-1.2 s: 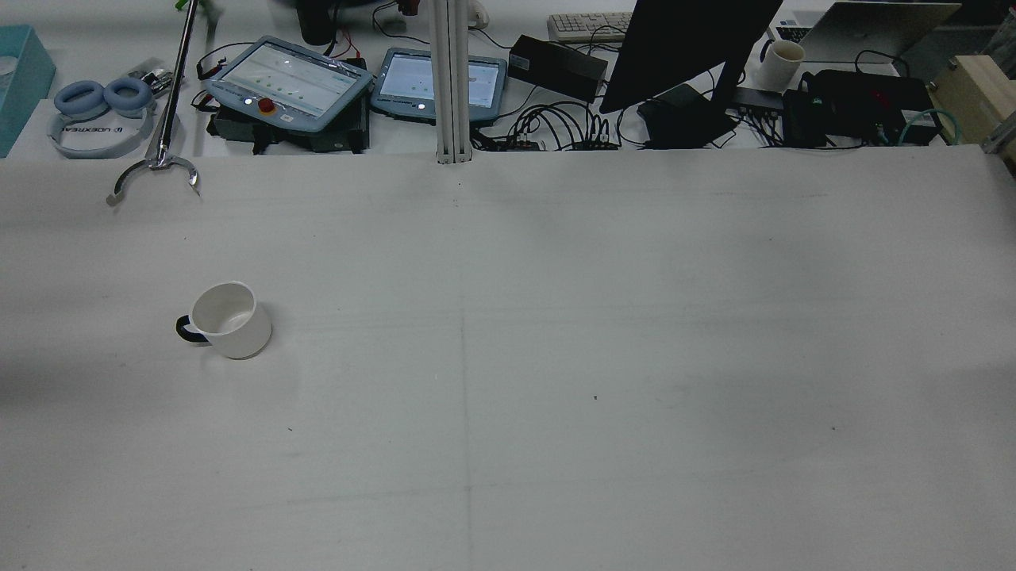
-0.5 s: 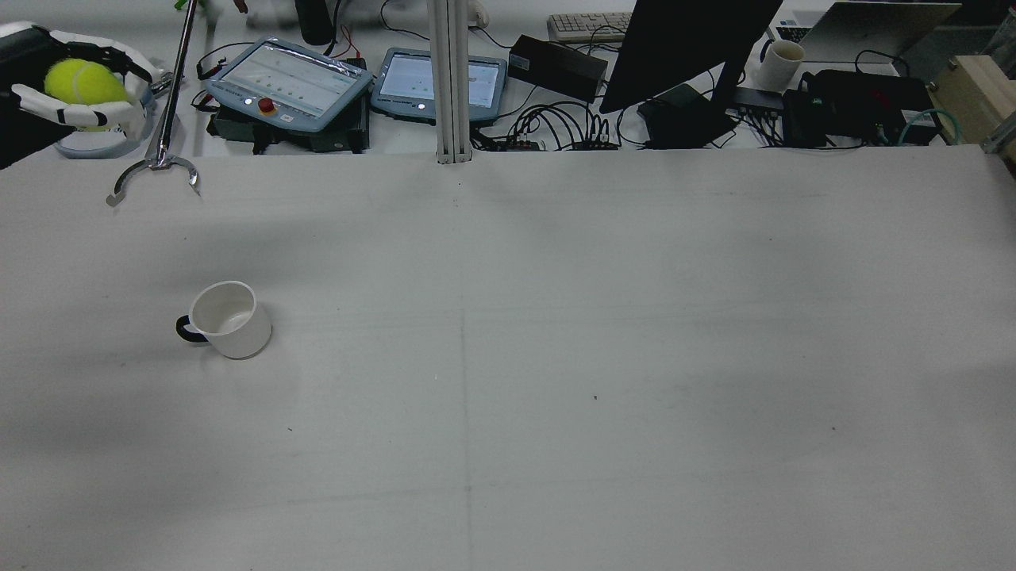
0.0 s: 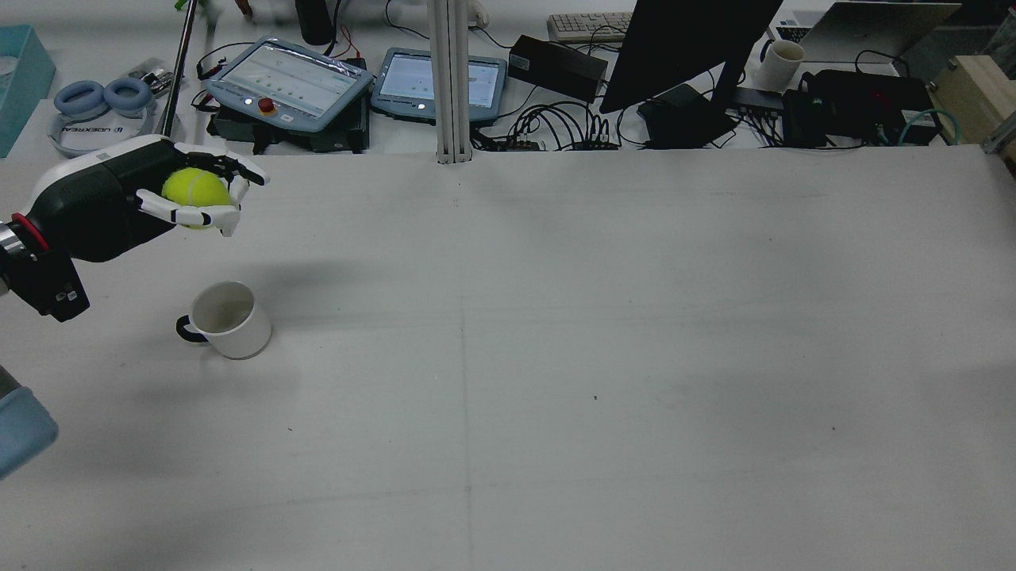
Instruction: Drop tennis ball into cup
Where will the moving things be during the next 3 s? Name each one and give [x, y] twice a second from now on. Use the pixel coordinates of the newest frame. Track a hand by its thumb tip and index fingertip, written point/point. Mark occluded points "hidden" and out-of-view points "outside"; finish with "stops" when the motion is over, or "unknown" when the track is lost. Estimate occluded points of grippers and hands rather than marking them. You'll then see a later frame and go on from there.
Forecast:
yellow tennis ball: [195, 197] [200, 226] [199, 237] [198, 239] [203, 255] [217, 290] [229, 322]
robot hand: [237, 213]/[267, 179] [240, 234]/[275, 202] [240, 246]/[274, 214] [234, 251]/[261, 200] [230, 254]/[250, 169] [227, 244]/[241, 157] [224, 235]/[233, 146]

